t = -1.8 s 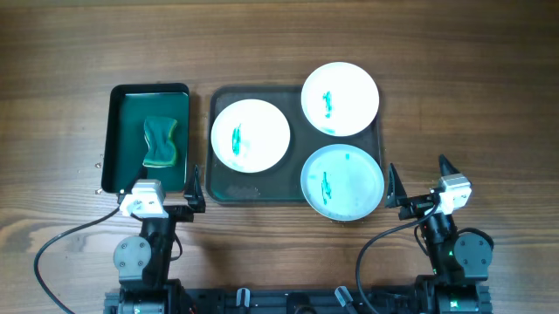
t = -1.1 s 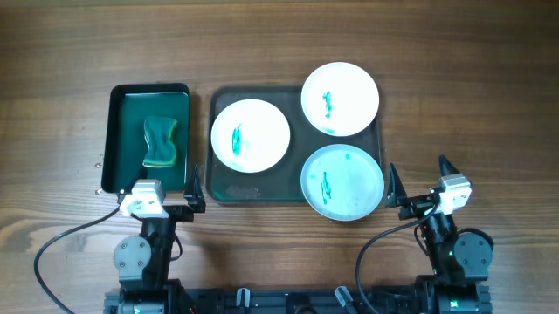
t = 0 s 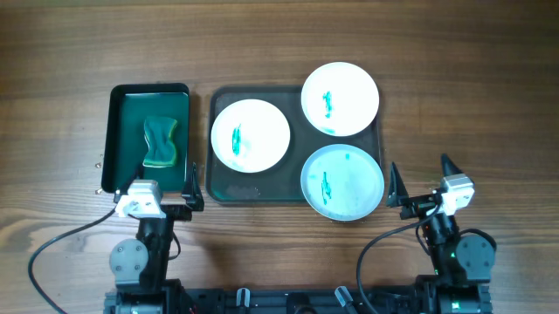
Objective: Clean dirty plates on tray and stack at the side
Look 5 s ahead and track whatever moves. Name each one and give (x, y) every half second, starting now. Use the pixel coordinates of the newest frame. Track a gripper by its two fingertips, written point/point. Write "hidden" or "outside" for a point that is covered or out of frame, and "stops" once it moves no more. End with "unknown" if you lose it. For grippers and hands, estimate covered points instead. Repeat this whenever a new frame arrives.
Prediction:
green sponge: (160, 141) (160, 141) (160, 141) (160, 141) (160, 141) (160, 141) (160, 142) (160, 136) (202, 136) (237, 142) (241, 132)
robot's left gripper: (143, 164)/(190, 164) (119, 135)/(173, 133) (144, 134)/(191, 127) (140, 141)/(184, 122) (123, 151)/(167, 131) (127, 132)/(158, 121) (145, 141)/(175, 134) (164, 146)/(164, 146) (205, 114)/(205, 114) (240, 141)/(240, 141) (247, 123)/(247, 123)
robot's right gripper: (393, 164)/(441, 155) (401, 137)/(453, 125) (385, 95)/(428, 96) (301, 114)/(323, 116) (281, 133)/(294, 133) (286, 138)/(286, 138) stops

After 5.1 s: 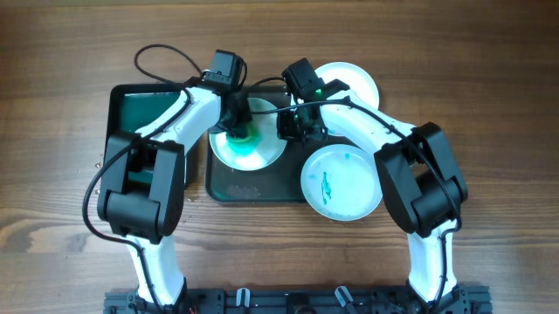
green sponge: (242, 129) (250, 144) (230, 128) (262, 144) (229, 134) (197, 124) (177, 118) (177, 118) (177, 118) (182, 118) (186, 118)
white plate: (249, 134) (249, 134) (249, 133) (251, 135) (254, 134) (257, 133) (264, 125) (278, 108) (279, 104) (296, 86) (408, 97)
robot's left gripper: (233, 123)/(234, 123) (258, 141)/(258, 141) (223, 127)/(223, 127) (265, 141)/(266, 141) (230, 125)/(230, 125) (194, 115)/(194, 115) (173, 108)/(173, 108) (173, 108)/(173, 108) (173, 108)/(173, 108) (180, 107)/(180, 107) (184, 107)/(184, 107)
robot's right gripper: (285, 136)/(285, 136) (285, 136)/(286, 136) (285, 136)/(285, 136) (286, 135)/(286, 135) (286, 135)/(286, 135) (286, 135)/(286, 135) (299, 120)/(299, 120) (296, 104)/(296, 103) (293, 100)/(293, 100) (316, 87)/(316, 87) (462, 104)/(462, 104)

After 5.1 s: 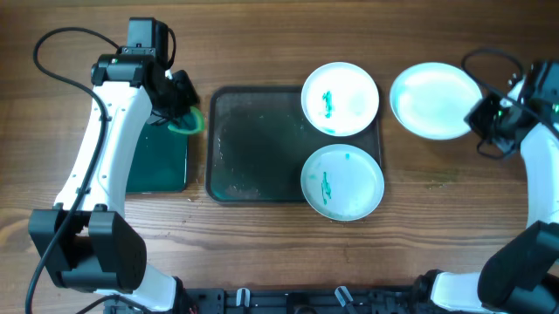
green sponge: (186, 118) (186, 118) (186, 118) (186, 118) (186, 118) (186, 118) (189, 118) (206, 120) (235, 131) (259, 153) (248, 151)
white plate: (436, 101) (425, 134) stops
light blue plate: (342, 182) (342, 182) (342, 182) (342, 182) (341, 181) (290, 157) (267, 151) (266, 150) stops
robot's left gripper: (184, 107)/(184, 107) (184, 107)/(184, 107) (184, 107)/(184, 107) (184, 107)/(184, 107) (184, 107)/(184, 107) (184, 107)/(184, 107) (184, 107)/(184, 107) (207, 111)/(207, 111) (247, 123)/(247, 123) (262, 146)/(262, 146) (255, 147)/(255, 147)
robot's right gripper: (474, 121)/(474, 121) (458, 146)/(467, 155) (411, 164)/(427, 174) (376, 191)/(387, 194) (379, 190)/(379, 190) (319, 159)/(319, 159) (300, 157)/(309, 160) (302, 155)/(309, 157) (303, 154)/(304, 154) stops

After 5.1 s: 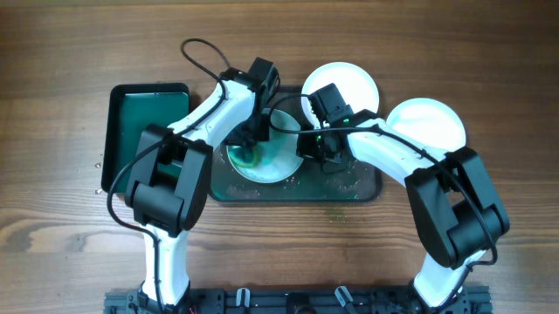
green sponge: (245, 150) (264, 152) (258, 156) (251, 160) (258, 159) (247, 147) (253, 135) (220, 108) (211, 105) (202, 101) (201, 101)
light blue plate: (266, 146) (270, 146) (268, 148) (265, 150) (266, 148) (266, 142) (266, 143) (268, 142) (288, 126) (309, 110) (308, 103)
robot's left gripper: (244, 145)/(244, 145) (268, 149)/(268, 149) (278, 125)/(279, 125) (244, 149)/(244, 149) (283, 154)/(283, 155) (231, 145)/(231, 145) (266, 131)/(266, 131) (210, 91)/(210, 91) (195, 87)/(196, 87) stops
robot's right gripper: (303, 153)/(303, 153) (306, 152)/(306, 152) (306, 150)/(306, 150) (301, 152)/(302, 152) (303, 152)/(303, 152) (301, 151)/(301, 151) (303, 151)/(303, 151) (303, 151)/(303, 151) (318, 140)/(318, 140) (337, 116)/(338, 116) (331, 109)/(332, 109)

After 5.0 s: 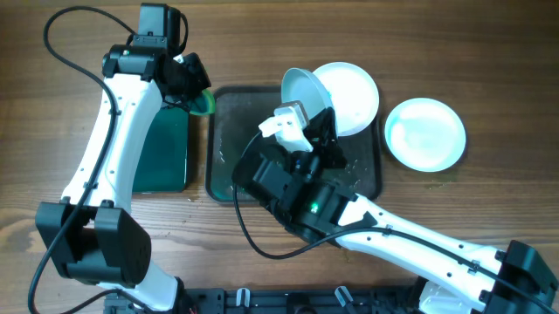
green sponge: (201, 101) (203, 102) (208, 104) (208, 104) (208, 104) (208, 104) (208, 104) (208, 104) (217, 106) (242, 119) (275, 140)
light blue plate: (307, 103) (323, 118) (383, 118) (425, 134) stops
white plate: (340, 99) (340, 99) (340, 99) (340, 99) (340, 99) (338, 100) (321, 115) (306, 137) (296, 139) (286, 138) (277, 135)
robot's left gripper: (195, 87)/(196, 87) (195, 89)/(196, 89) (203, 90)/(203, 90) (203, 90)/(203, 90) (203, 90)/(203, 90) (203, 90)/(203, 90) (203, 90)/(203, 90) (203, 90)/(203, 90) (203, 91)/(204, 90) (262, 122)/(262, 122) (283, 136)/(284, 136)
robot's right gripper: (331, 110)/(331, 109) (333, 127)/(334, 127) (433, 122)/(433, 122) (466, 142)/(472, 146) (420, 96)/(439, 107) (370, 120)/(378, 125) (343, 144)/(349, 146) (338, 135)/(354, 135) (333, 137)/(333, 137) (312, 141)/(312, 141) (311, 141)/(312, 141)

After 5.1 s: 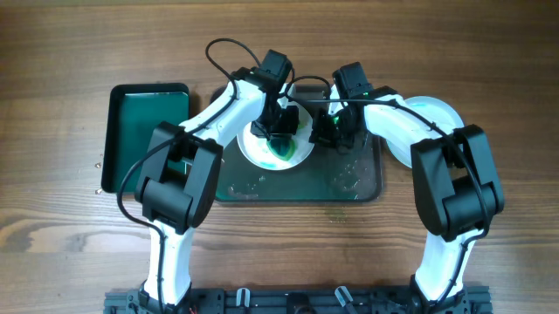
green sponge: (281, 144) (257, 142) (274, 127) (279, 150) (259, 134) (233, 116) (230, 112) (231, 111) (231, 111) (221, 111) (210, 111)
white plate: (275, 134) (275, 134) (275, 133) (273, 136) (275, 133) (297, 131) (323, 117) (347, 99) (359, 107) (393, 122) (425, 133)
robot's left gripper: (289, 137)/(289, 137) (260, 137)/(260, 137) (267, 115)/(267, 115) (287, 146)/(288, 146) (257, 124)/(258, 124) (228, 102)/(228, 102) (232, 101)/(232, 101) (232, 100)/(232, 100) (232, 100)/(232, 100) (232, 100)/(232, 100) (179, 100)/(179, 100)
robot's right gripper: (311, 141)/(312, 141) (311, 141)/(311, 141) (311, 141)/(311, 141) (310, 142)/(310, 142) (310, 141)/(311, 141) (332, 138)/(332, 138) (372, 118)/(373, 118) (380, 99)/(381, 99) (376, 116)/(376, 116) (464, 149)/(464, 149) (439, 132)/(463, 148)

